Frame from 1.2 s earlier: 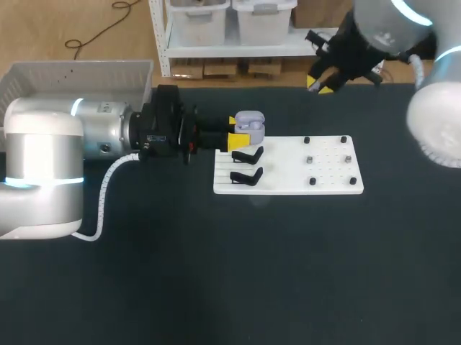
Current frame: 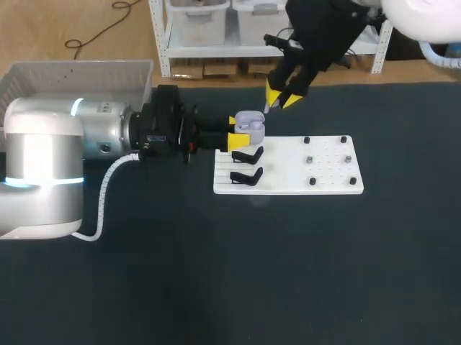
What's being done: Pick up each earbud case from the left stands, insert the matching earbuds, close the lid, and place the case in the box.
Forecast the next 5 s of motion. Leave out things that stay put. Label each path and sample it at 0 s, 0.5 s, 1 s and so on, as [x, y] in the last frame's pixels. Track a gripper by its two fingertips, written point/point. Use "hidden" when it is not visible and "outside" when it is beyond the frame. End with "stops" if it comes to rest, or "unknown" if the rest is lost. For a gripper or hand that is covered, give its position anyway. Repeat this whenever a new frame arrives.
lavender earbud: [272, 105] [268, 103] [251, 101] [246, 114] [246, 120] [245, 123] [245, 125] stops
robot's right gripper: [272, 104]/[281, 106] [269, 102]/[277, 104] [252, 100]/[261, 101] [242, 111]/[251, 110] [243, 117]/[252, 116] [243, 119]/[252, 118] [243, 125]/[252, 124] [244, 124]/[253, 124] [243, 125]/[251, 125] [235, 121]/[255, 121] [237, 89]/[285, 96]

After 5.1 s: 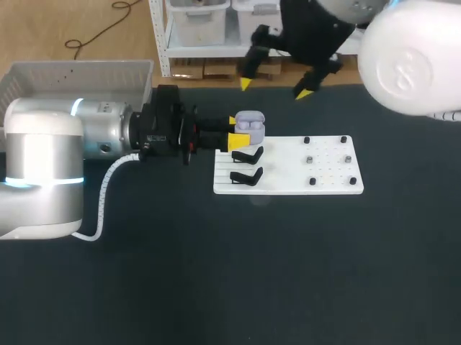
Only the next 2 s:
lavender earbud case: [250, 128] [250, 128] [250, 130] [235, 113] [163, 75]
robot's left gripper: [248, 129]/[248, 137] [248, 129]/[248, 137] [248, 129]/[248, 137] [242, 118]/[243, 126] [167, 80]/[170, 85]
robot's right gripper: [247, 87]/[295, 96] [250, 102]/[295, 111] [252, 114]/[298, 124] [247, 70]/[295, 77] [261, 72]/[309, 77]

